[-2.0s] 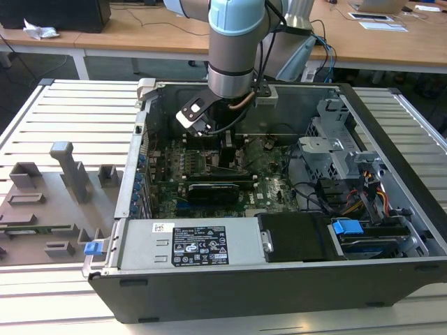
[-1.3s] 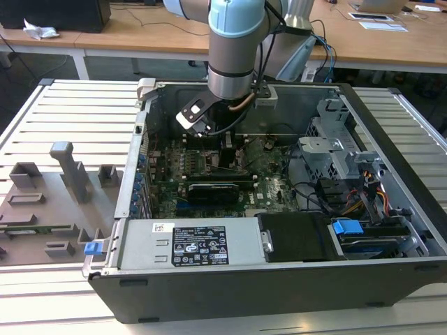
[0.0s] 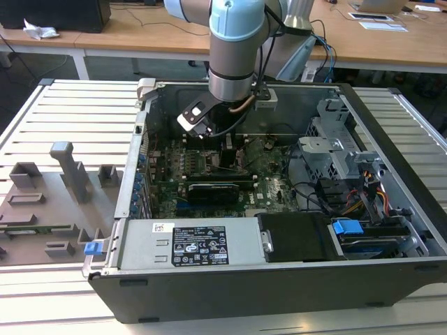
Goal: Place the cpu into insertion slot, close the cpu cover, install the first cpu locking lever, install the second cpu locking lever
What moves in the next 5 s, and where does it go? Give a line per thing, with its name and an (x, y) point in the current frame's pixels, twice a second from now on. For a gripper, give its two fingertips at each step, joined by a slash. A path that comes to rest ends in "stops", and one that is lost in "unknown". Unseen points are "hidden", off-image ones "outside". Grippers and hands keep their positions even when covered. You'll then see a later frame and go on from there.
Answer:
gripper: (224, 169)/(222, 153) (224, 169)/(222, 152) (224, 170)/(222, 153) (224, 170)/(222, 154) (224, 171)/(222, 154) (224, 171)/(222, 154) (225, 168)/(223, 151) (225, 166)/(223, 149) (224, 163)/(223, 151) (222, 160)/(222, 158) (222, 160)/(222, 160)

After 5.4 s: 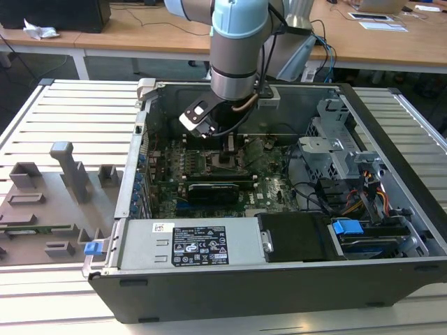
gripper: (222, 162)/(222, 161) (227, 161)/(227, 161) (228, 156)/(228, 156) (228, 149)/(228, 149) (229, 144)/(229, 144) (229, 140)/(229, 139) (230, 135)/(230, 135) (231, 130)/(231, 130) stops

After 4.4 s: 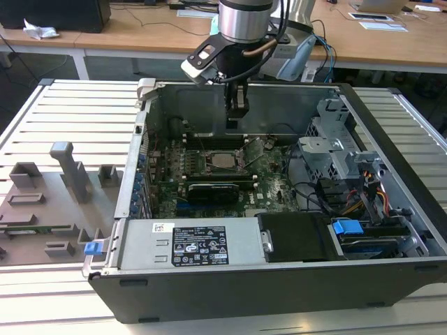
gripper: (231, 128)/(231, 128) (231, 128)/(231, 128) (237, 128)/(237, 128) (246, 128)/(246, 128) (261, 128)/(261, 128) (269, 128)/(269, 128) (270, 128)/(270, 128) (270, 130)/(270, 130) (269, 132)/(269, 132) (269, 136)/(269, 135) (273, 137)/(273, 137)

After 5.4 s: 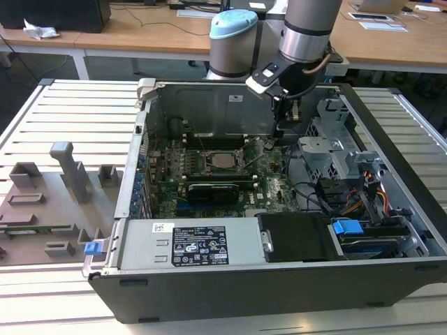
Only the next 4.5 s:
metal CPU socket cover: (254, 151) (254, 151) (254, 151) (253, 151) (252, 150) (250, 149) (247, 148) (245, 147) (243, 147) (240, 147)
gripper: (277, 137)/(277, 137) (276, 141)/(275, 141) (275, 145)/(275, 144) (272, 145)/(272, 145) (267, 145)/(266, 145) (262, 145)/(262, 145) (258, 145)/(258, 145) (253, 145)/(253, 145) (250, 145)/(250, 145) (248, 145)/(248, 145)

